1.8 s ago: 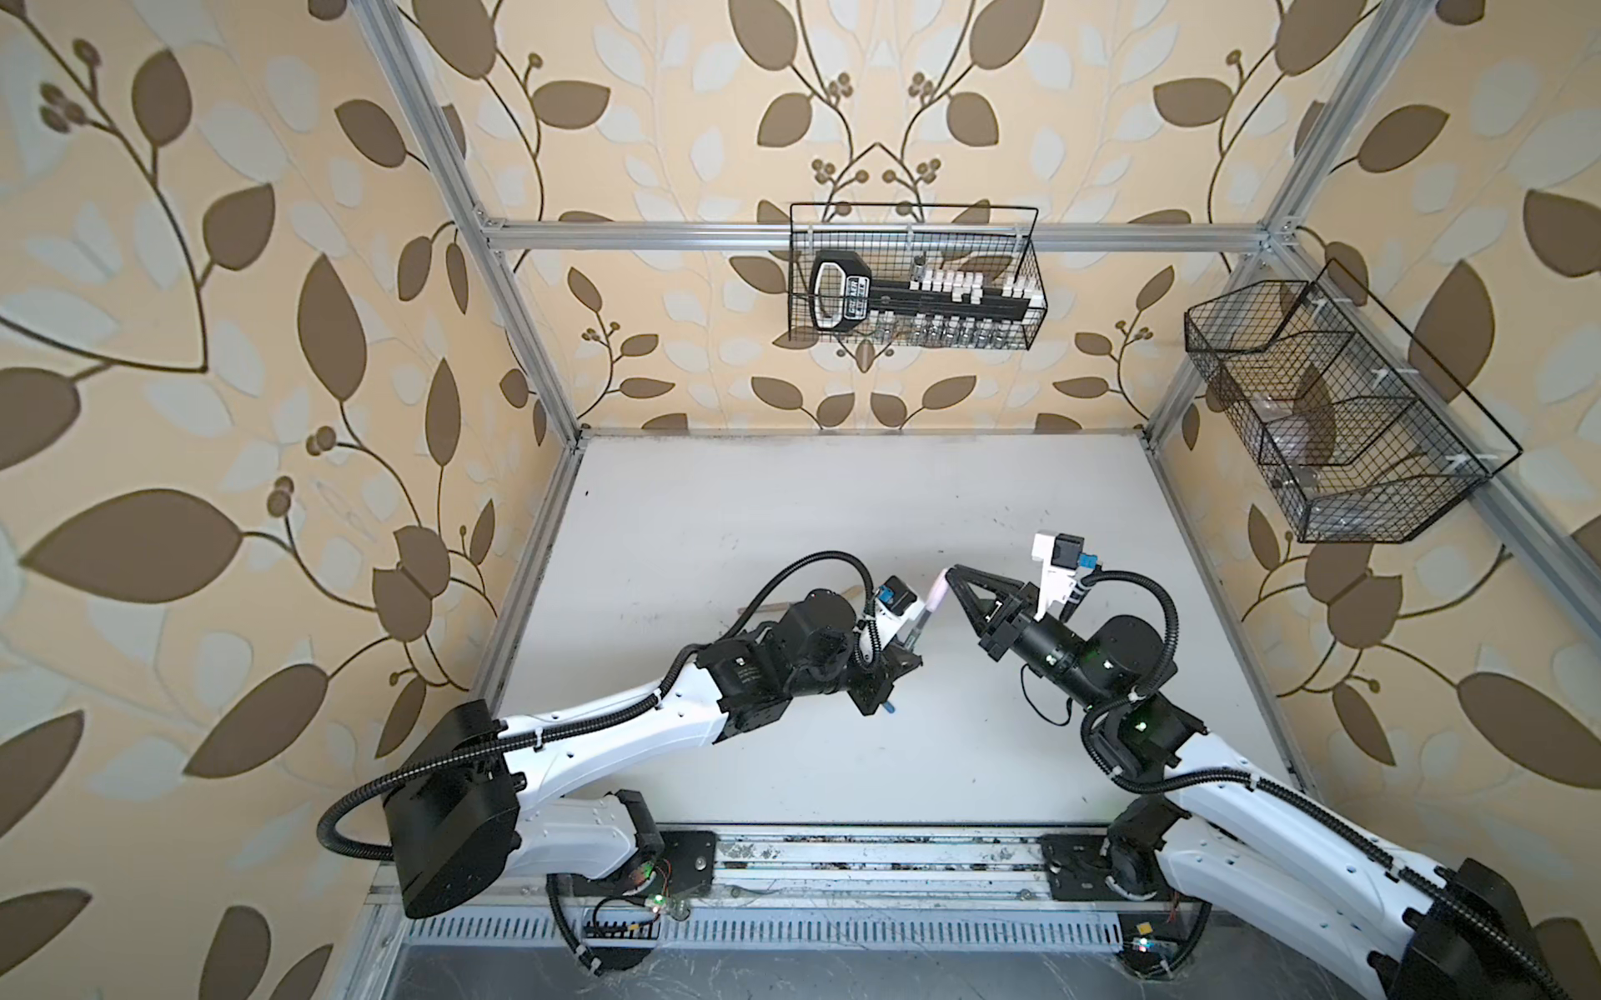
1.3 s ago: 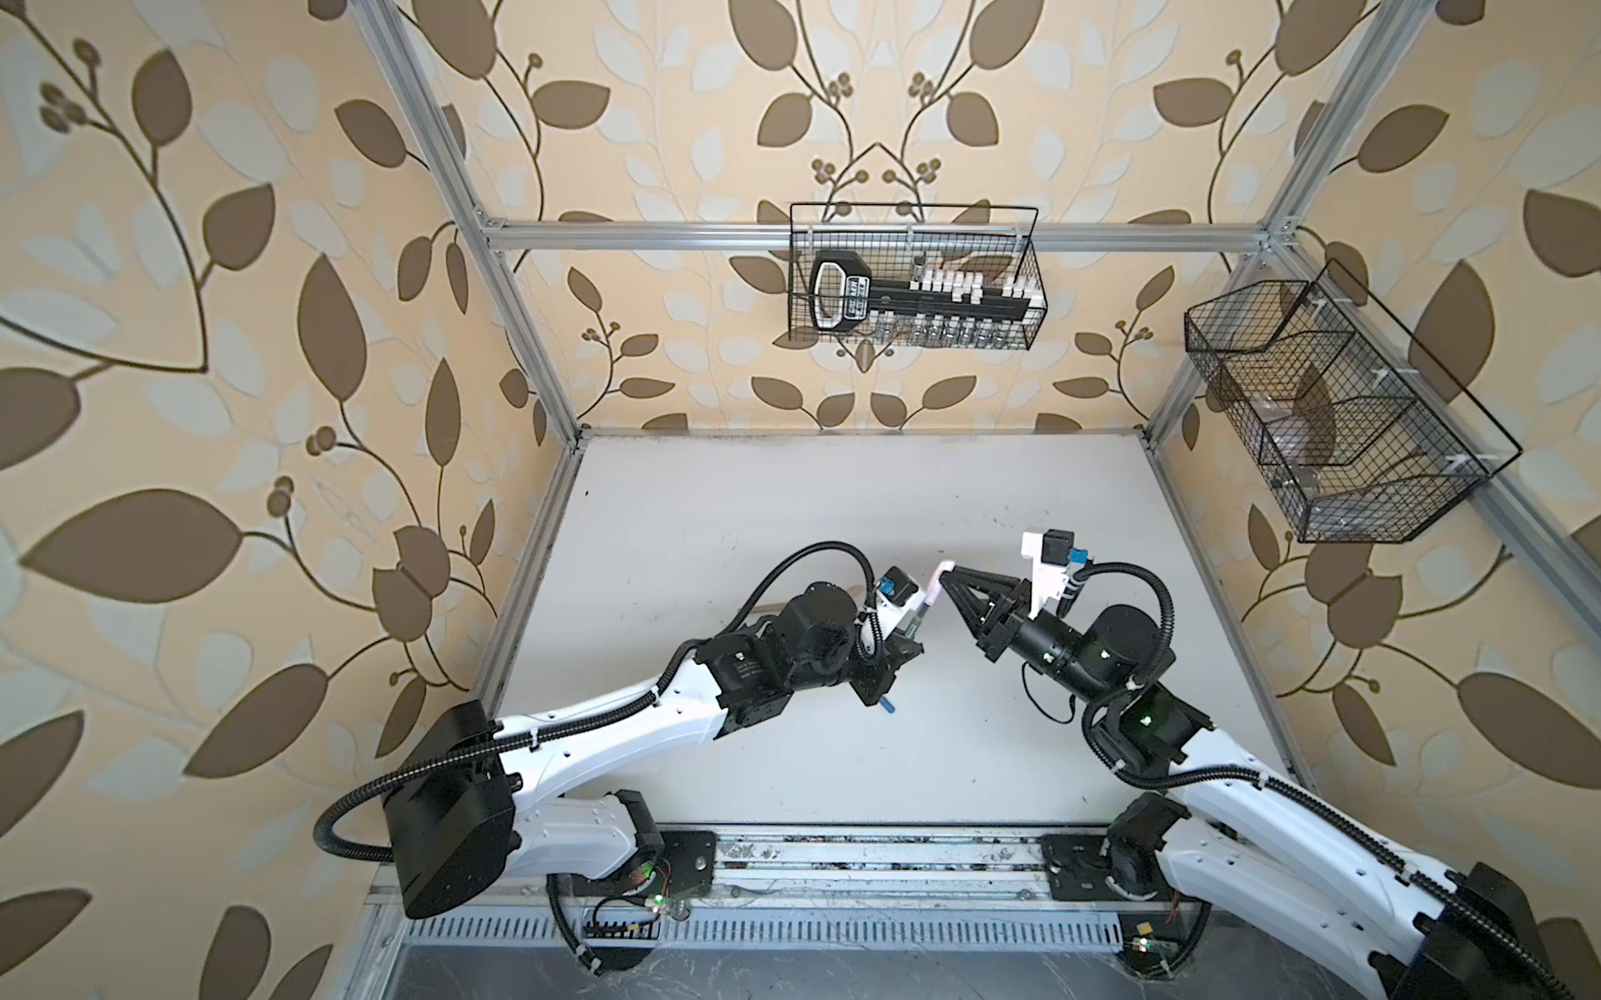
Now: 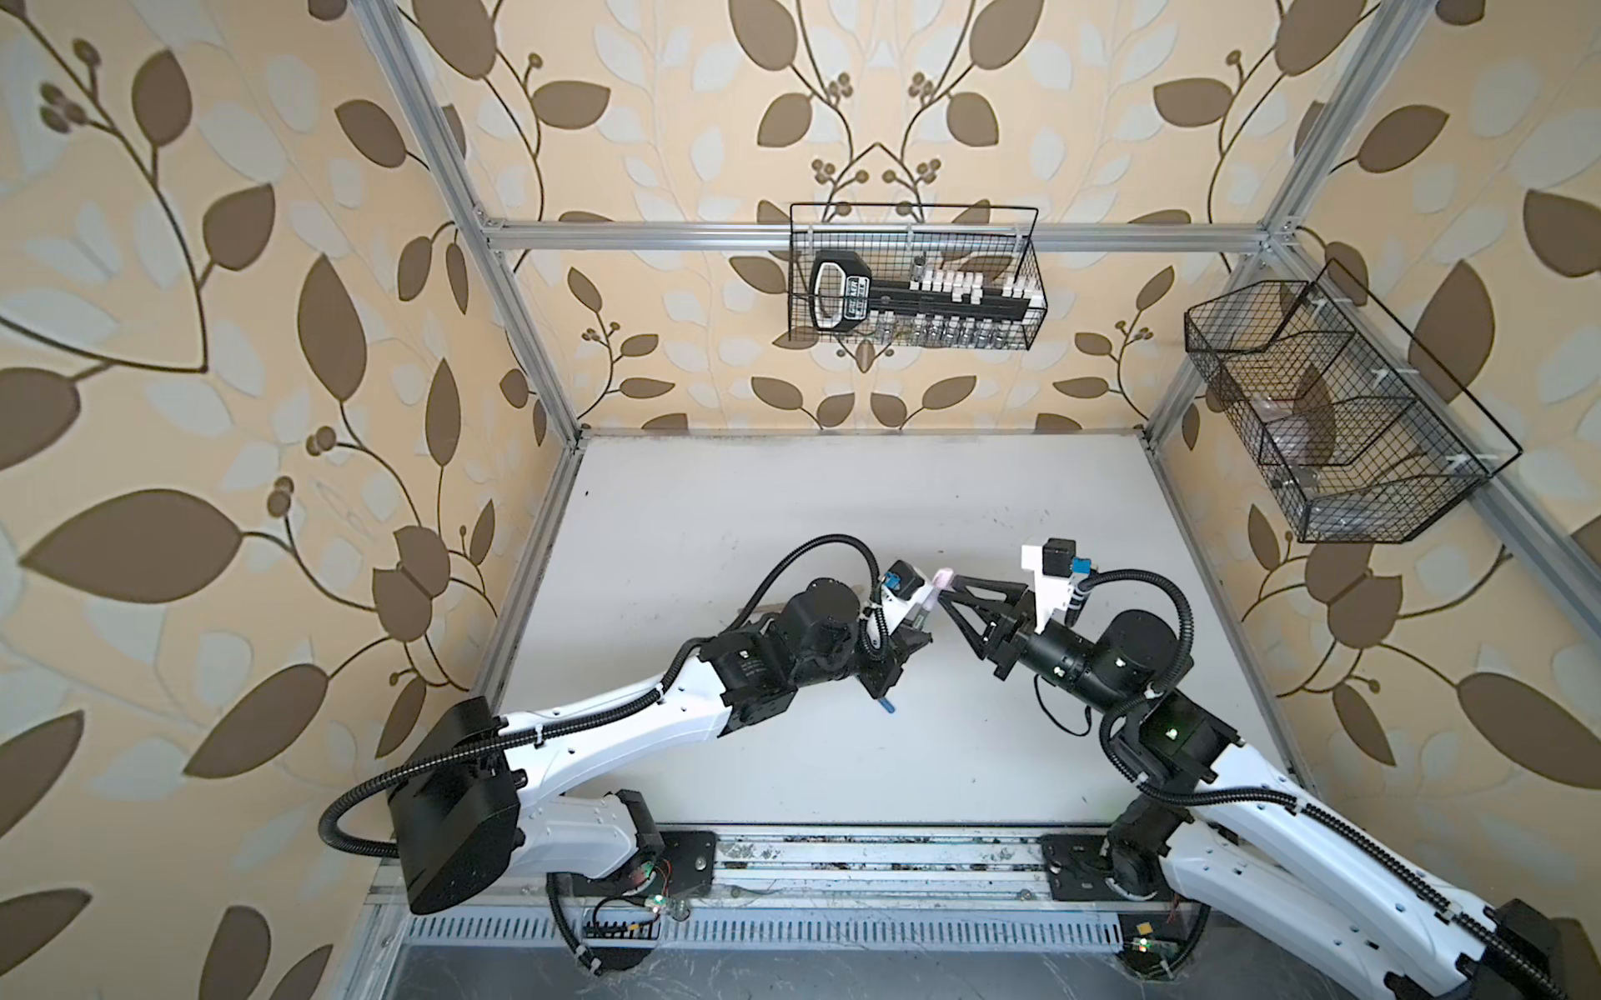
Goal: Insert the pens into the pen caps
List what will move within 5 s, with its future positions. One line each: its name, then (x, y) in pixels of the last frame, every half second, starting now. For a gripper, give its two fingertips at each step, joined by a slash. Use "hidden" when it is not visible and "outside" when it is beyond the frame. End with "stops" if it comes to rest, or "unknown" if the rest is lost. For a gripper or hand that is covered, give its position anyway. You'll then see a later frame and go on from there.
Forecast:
pink pen cap: (933, 587) (933, 587) (933, 587) (954, 554) (941, 565) hidden hidden (928, 610) stops
green pen: (913, 615) (913, 615) (913, 615) (915, 614) (890, 623) (870, 624) (868, 624) (869, 626) (872, 626) stops
left gripper: (931, 637)/(913, 625) (931, 637)/(913, 625) (931, 637)/(913, 625) (927, 638)/(910, 626) (903, 643)/(885, 633) (883, 644)/(867, 634) (879, 644)/(864, 634) (879, 646)/(864, 636) (882, 646)/(867, 636) stops
right gripper: (953, 577)/(938, 597) (951, 575)/(940, 595) (937, 584)/(929, 597) (947, 547)/(942, 557) (937, 567)/(932, 577) (929, 595)/(924, 605) (931, 604)/(924, 614) (943, 593)/(936, 603) (950, 590)/(945, 600) (961, 603)/(958, 615) (978, 605)/(976, 619)

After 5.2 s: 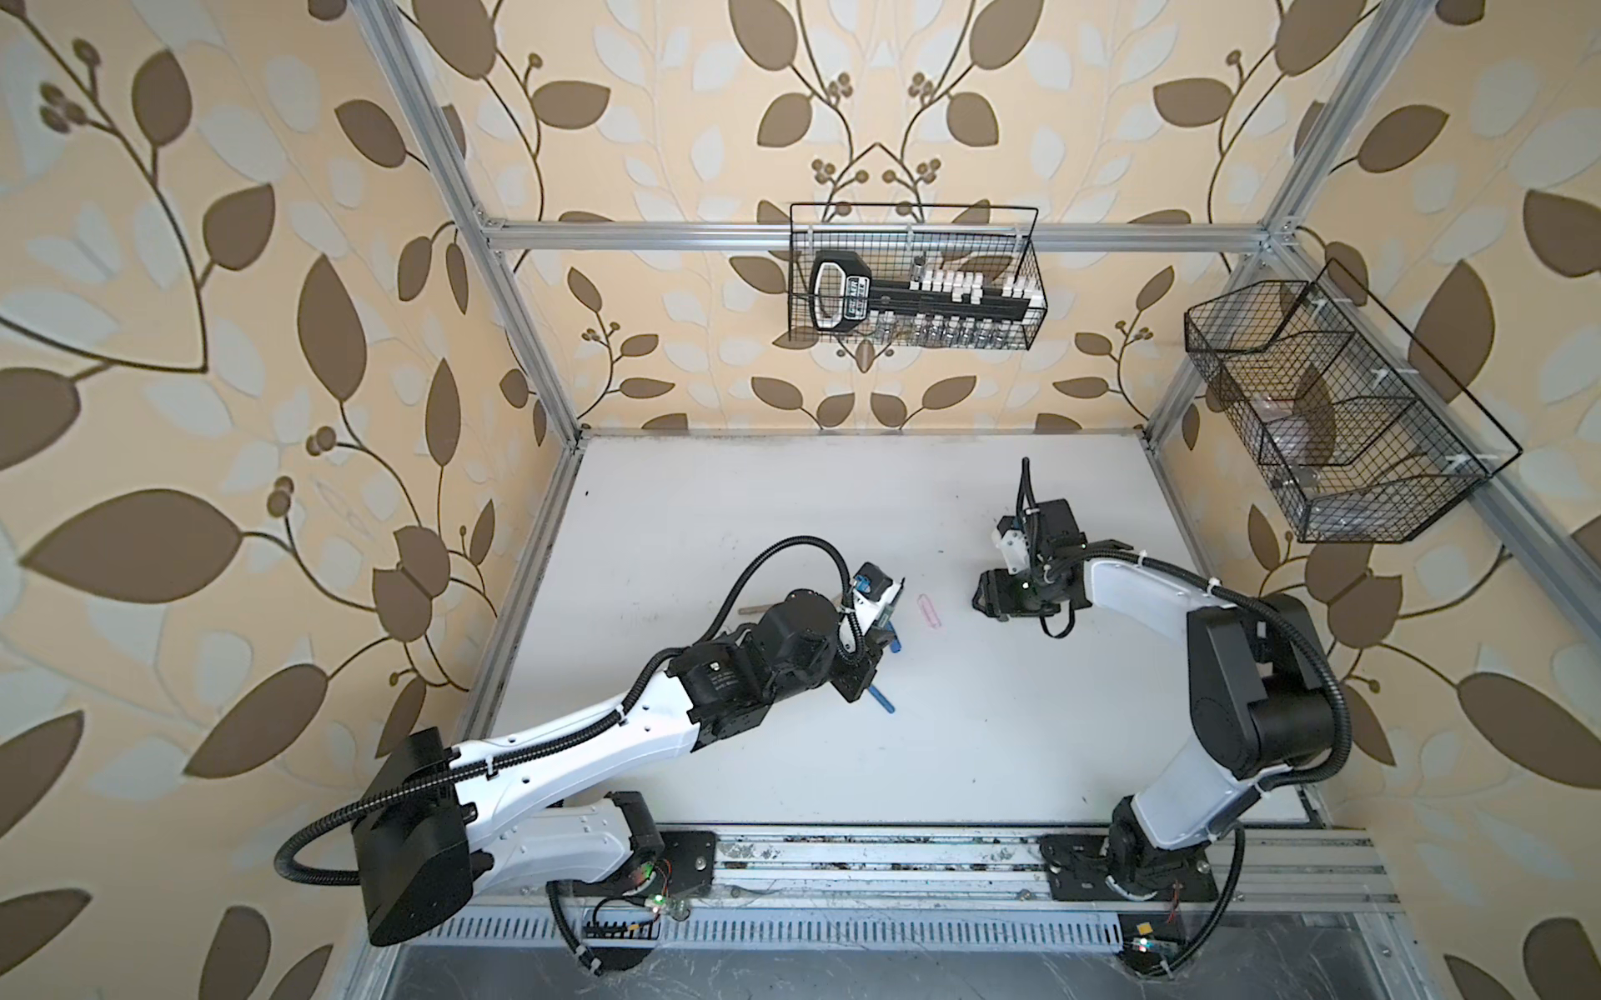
green pen: (888, 615) (891, 615) (891, 615) (891, 615) (893, 615) (893, 615) (893, 615) (902, 620) (911, 628) (920, 634) (926, 632)
green pen cap: (996, 610) (996, 610) (986, 615) (996, 620) (996, 620) (996, 620) (991, 623) (984, 607) (978, 581) (969, 558) (953, 557)
left gripper: (896, 635)/(881, 625) (898, 635)/(883, 625) (898, 635)/(883, 625) (898, 635)/(883, 625) (901, 635)/(886, 625) (901, 635)/(886, 625) (901, 635)/(886, 625) (909, 642)/(894, 632) (921, 650)/(905, 639) (932, 658)/(914, 644) (936, 657)/(921, 645)
right gripper: (978, 595)/(976, 607) (963, 587)/(961, 602) (951, 605)/(948, 620) (981, 605)/(981, 620) (978, 607)/(988, 625) (978, 605)/(988, 623) (978, 610)/(988, 623) (976, 591)/(980, 602) (977, 564)/(974, 574) (973, 541)/(966, 551) (958, 540)/(953, 550)

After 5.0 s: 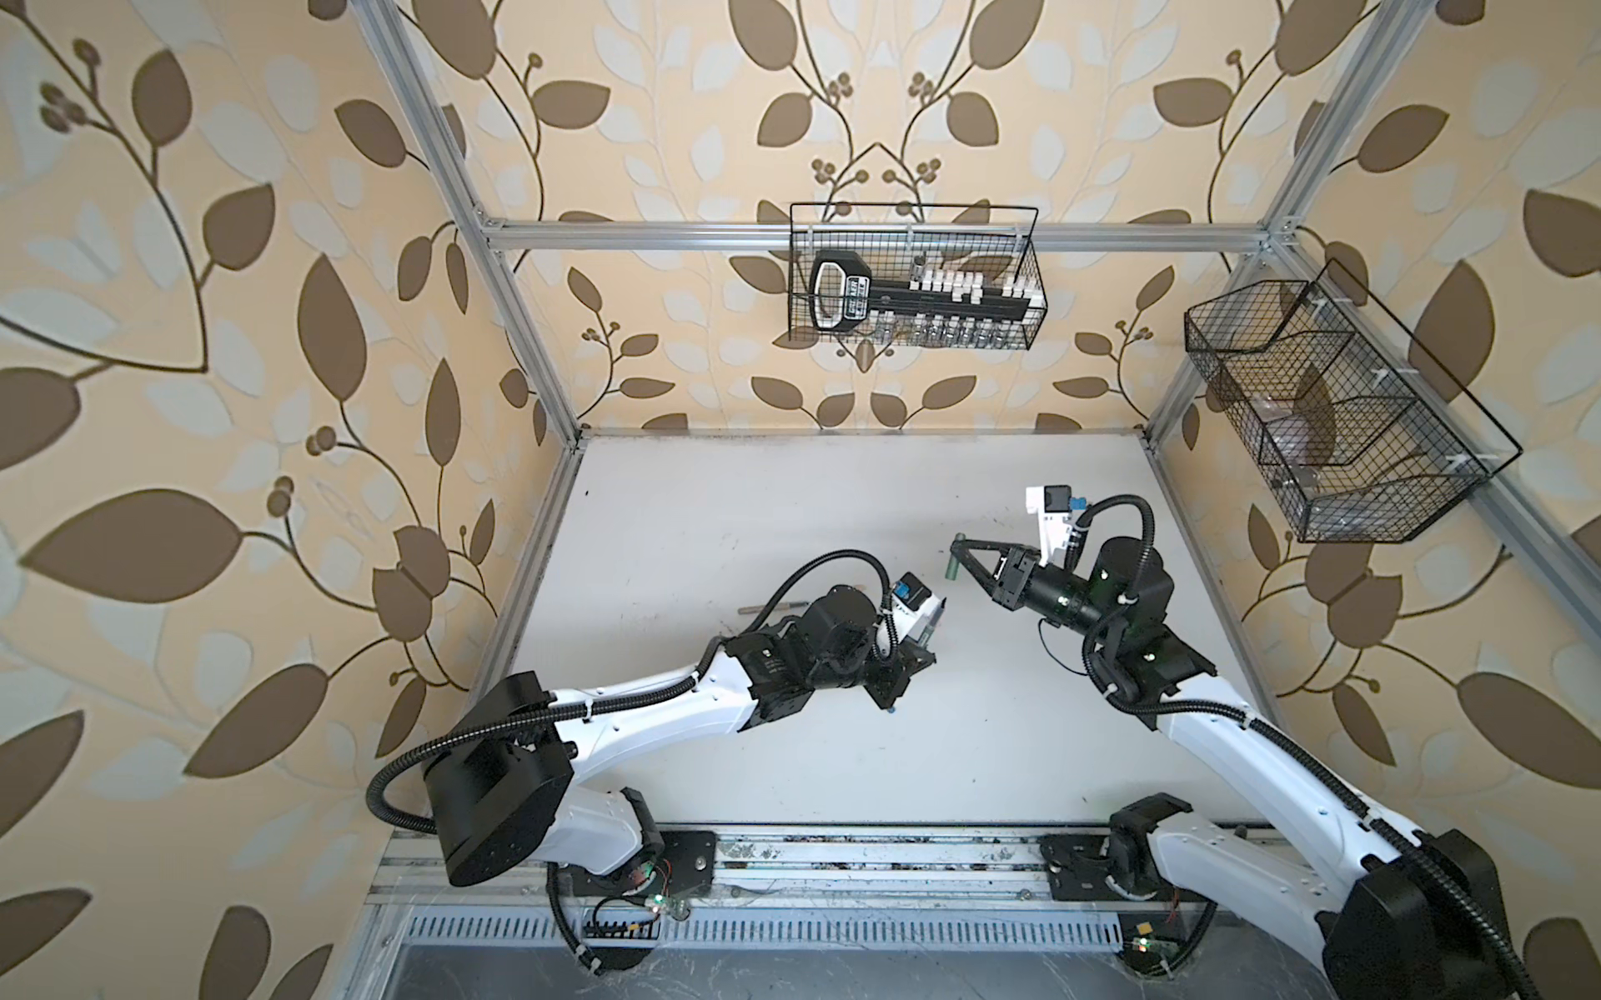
green pen cap: (953, 557) (953, 567) (956, 567) (956, 567) (954, 578) stops
right gripper: (958, 540)/(953, 550) (961, 550)/(953, 560) (963, 550)/(956, 560) (963, 550)/(956, 560) (959, 560)/(952, 570) (961, 567)/(954, 577) (963, 573)/(956, 583) (965, 582)/(950, 600) (971, 570)/(954, 594) stops

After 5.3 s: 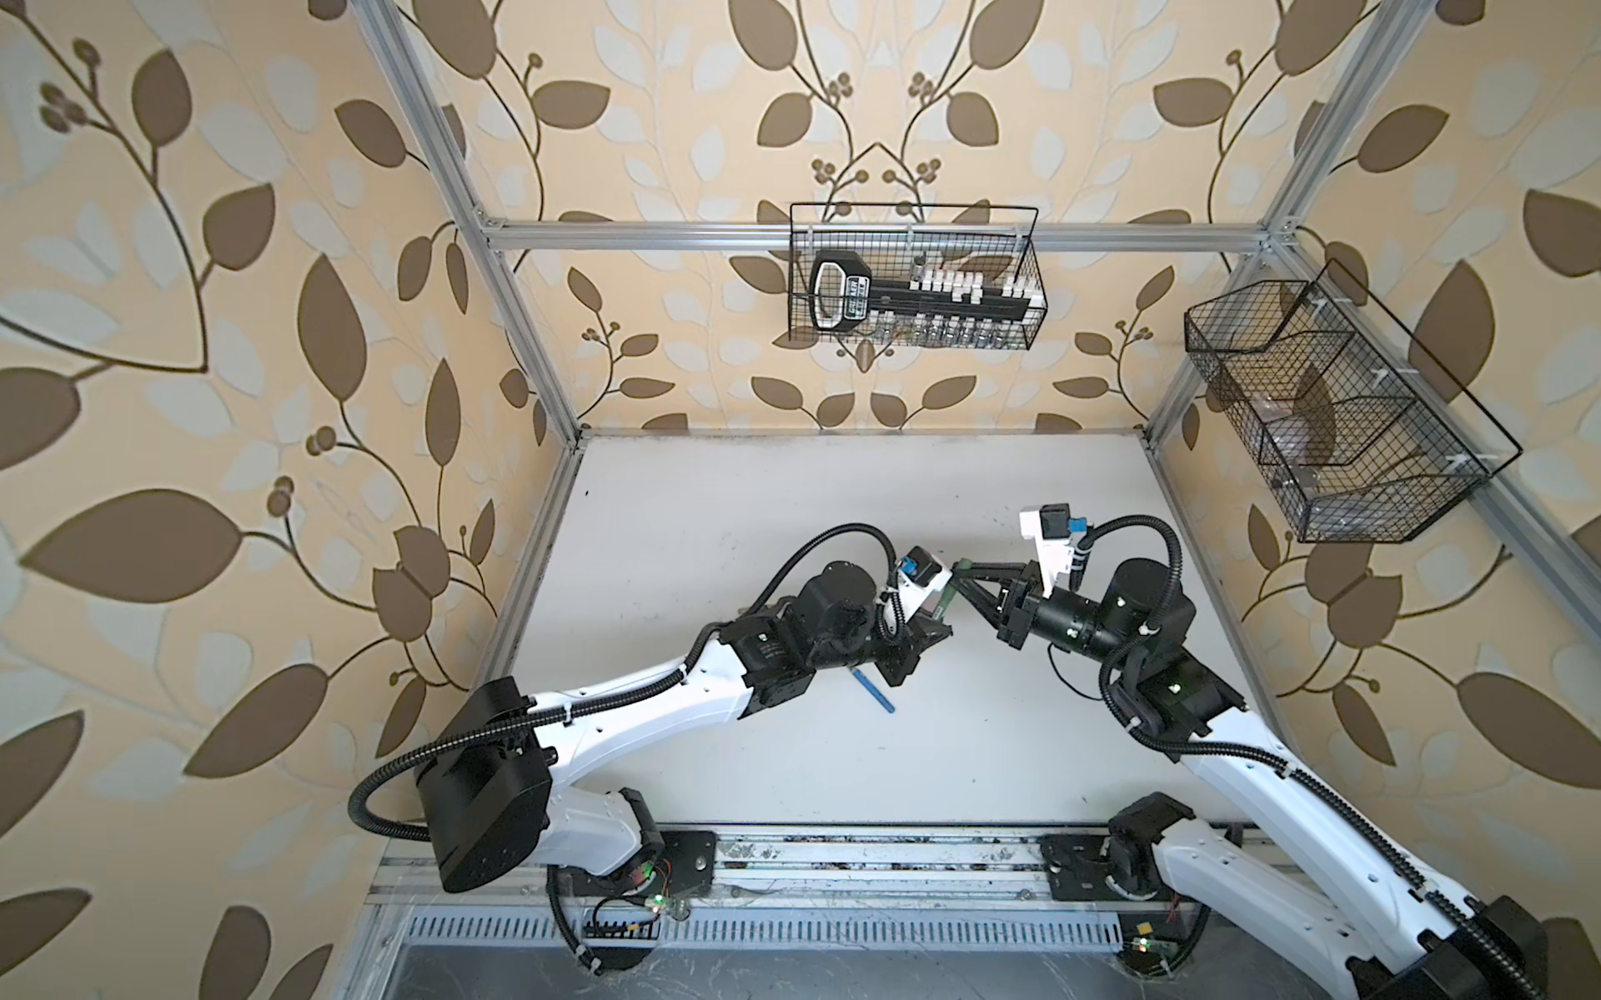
green pen: (938, 607) (941, 565) (943, 555) (939, 541) (951, 570) (950, 572) (947, 577) (947, 571) (965, 573) (1018, 611) (1044, 637)
green pen cap: (953, 585) (951, 542) (956, 535) (946, 514) (958, 543) (958, 547) (955, 552) (956, 546) (976, 549) (1020, 580) (1038, 605)
left gripper: (953, 632)/(936, 618) (953, 590)/(936, 575) (958, 582)/(941, 567) (956, 566)/(939, 554) (968, 596)/(951, 583) (967, 599)/(950, 586) (962, 602)/(945, 587) (961, 597)/(944, 582) (949, 594)/(929, 581) (881, 602)/(852, 597) (835, 610)/(812, 605)
right gripper: (961, 567)/(953, 582) (958, 530)/(951, 542) (958, 522)/(951, 532) (972, 549)/(956, 569) (974, 539)/(961, 561) (964, 537)/(955, 556) (958, 533)/(951, 546) (960, 529)/(952, 541) (975, 530)/(968, 540) (1015, 559)/(1014, 568) (1023, 600)/(1041, 605)

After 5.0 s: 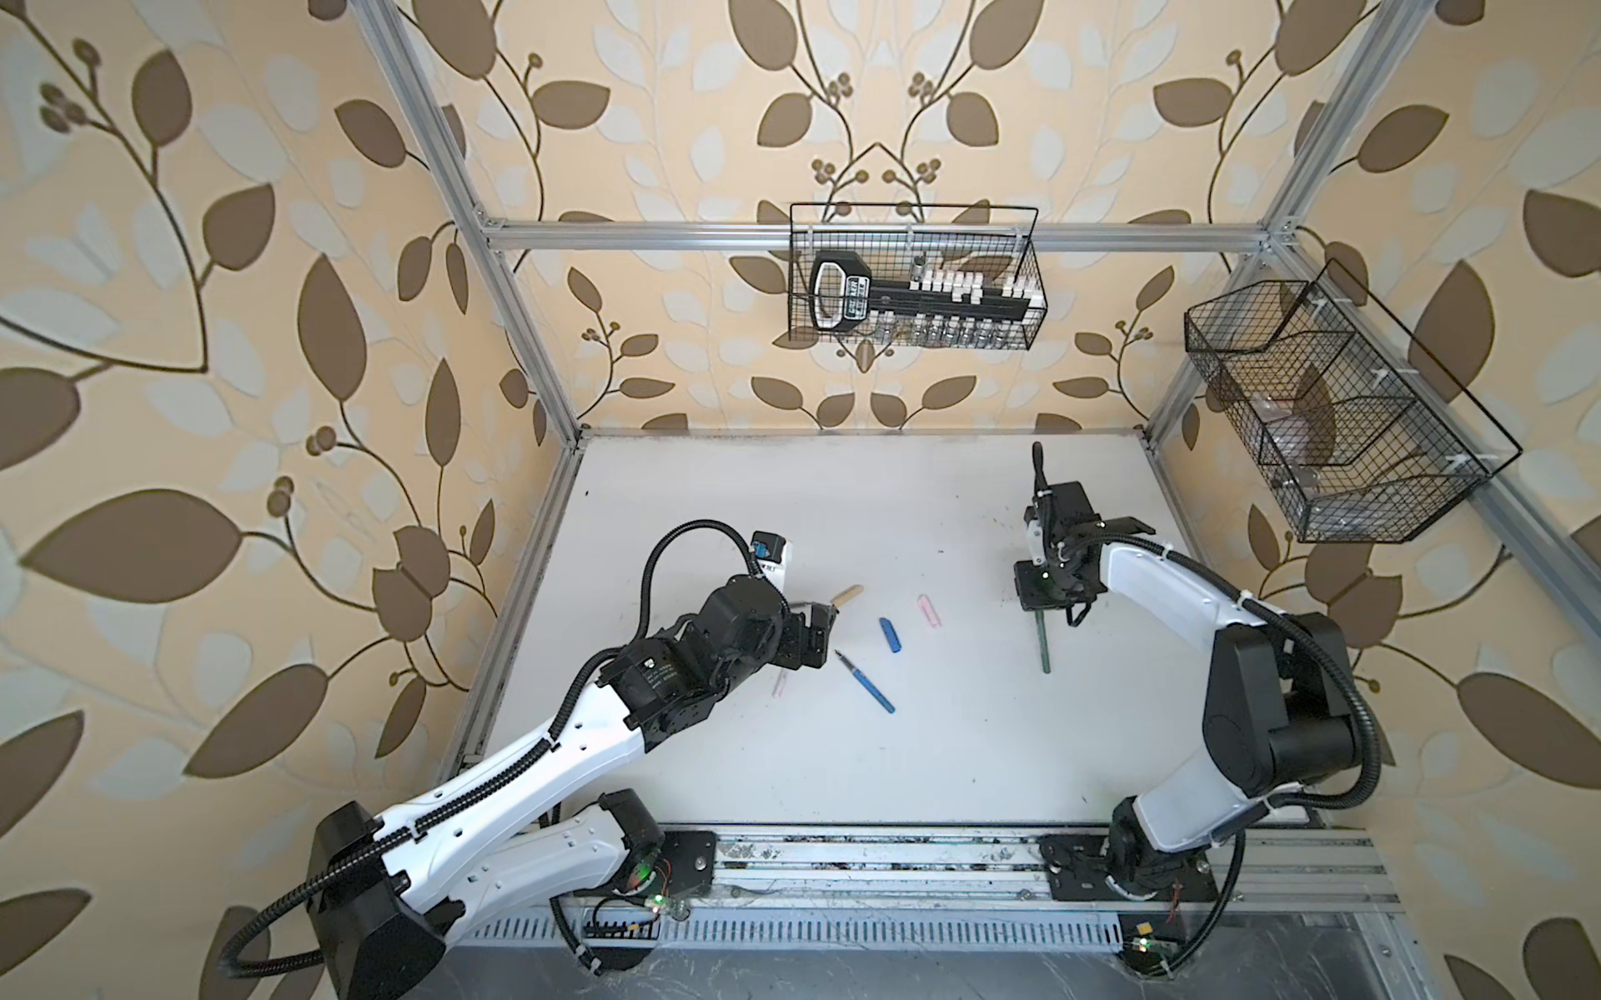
blue pen: (866, 682) (866, 682) (866, 682) (866, 682) (866, 682) (866, 682) (866, 682) (866, 682) (866, 682) (871, 677) (888, 651)
left gripper: (836, 610)/(813, 605) (825, 610)/(803, 605) (815, 605)/(795, 602) (807, 602)/(786, 602) (792, 592)/(769, 592) (769, 580)/(747, 581) (768, 581)/(745, 583) (769, 582)/(746, 585) (770, 582)/(748, 585) (776, 592)/(754, 592) (813, 619)/(787, 612)
right gripper: (1023, 600)/(1041, 605) (1023, 597)/(1043, 597) (1021, 592)/(1048, 593) (1011, 578)/(1031, 583) (919, 610)/(940, 631) (850, 659)/(873, 675) (833, 668)/(856, 684) (834, 671)/(856, 687) (837, 674)/(856, 687) (847, 666)/(863, 680) (874, 631)/(878, 643)

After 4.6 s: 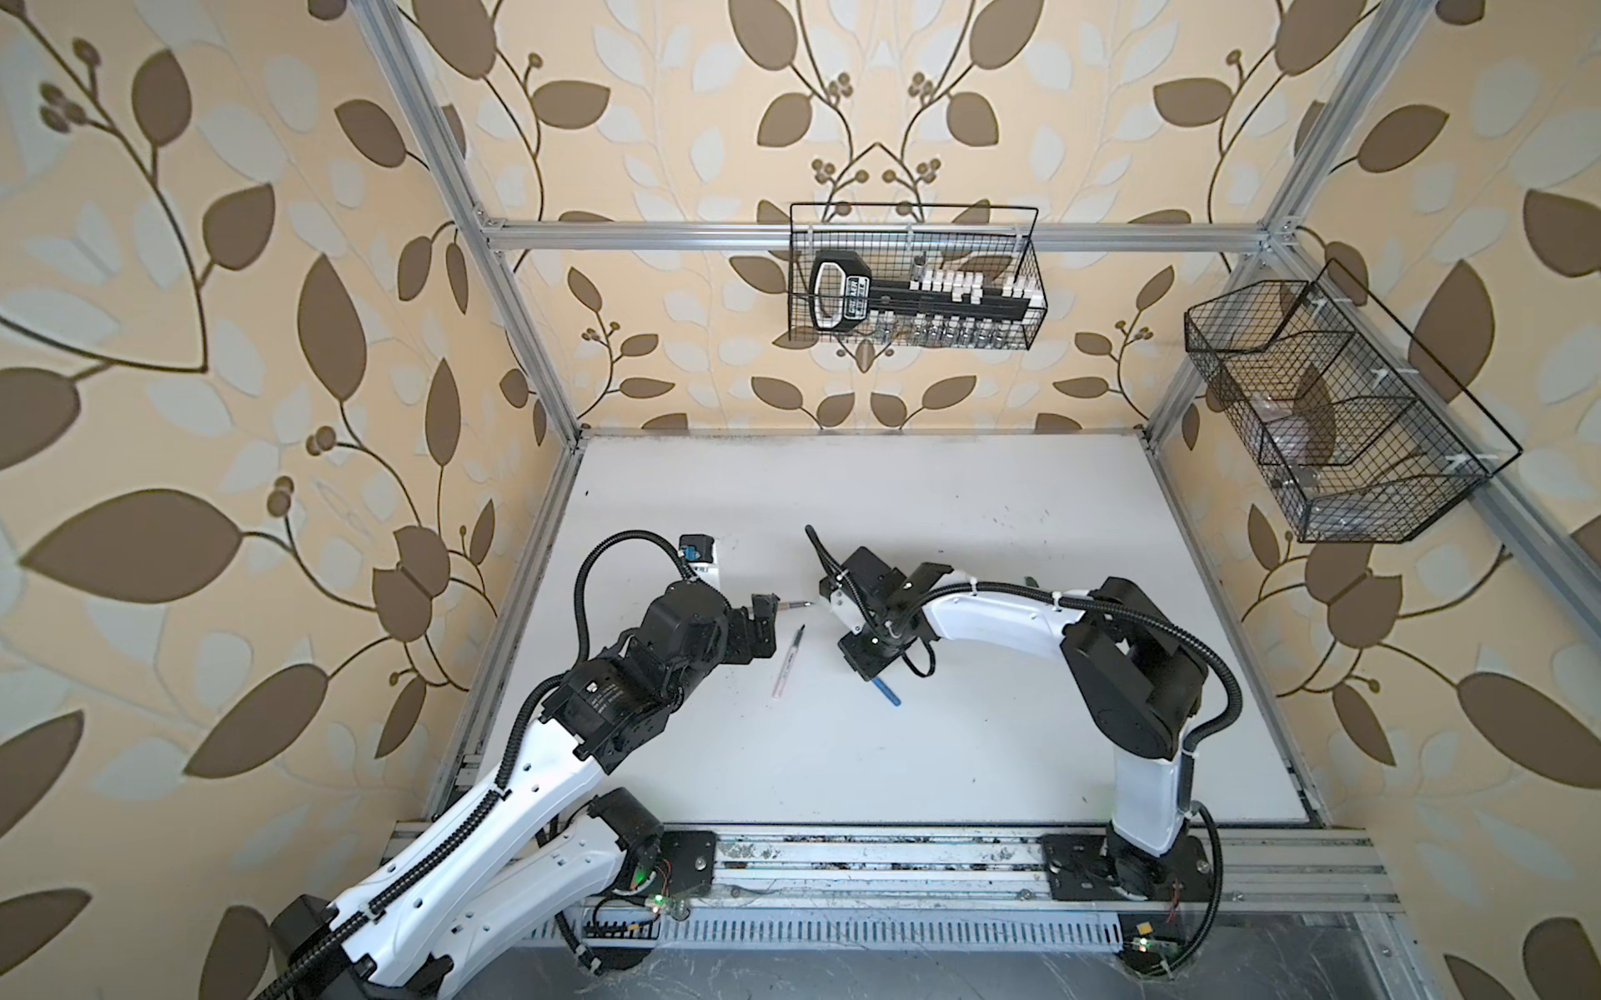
blue pen: (873, 675) (893, 642) (901, 623) (900, 611) (899, 605) (902, 609) stops
left gripper: (778, 595)/(756, 595) (825, 627)/(798, 618) (874, 641)/(845, 626) (907, 639)/(883, 625) (913, 634)/(892, 624) (914, 631)/(897, 621) (914, 633)/(898, 623) (912, 634)/(898, 624) (912, 635)/(899, 625) (921, 636)/(903, 624) (928, 637)/(906, 623)
right gripper: (850, 662)/(866, 677) (883, 620)/(883, 630) (896, 597)/(894, 607) (901, 587)/(898, 597) stops

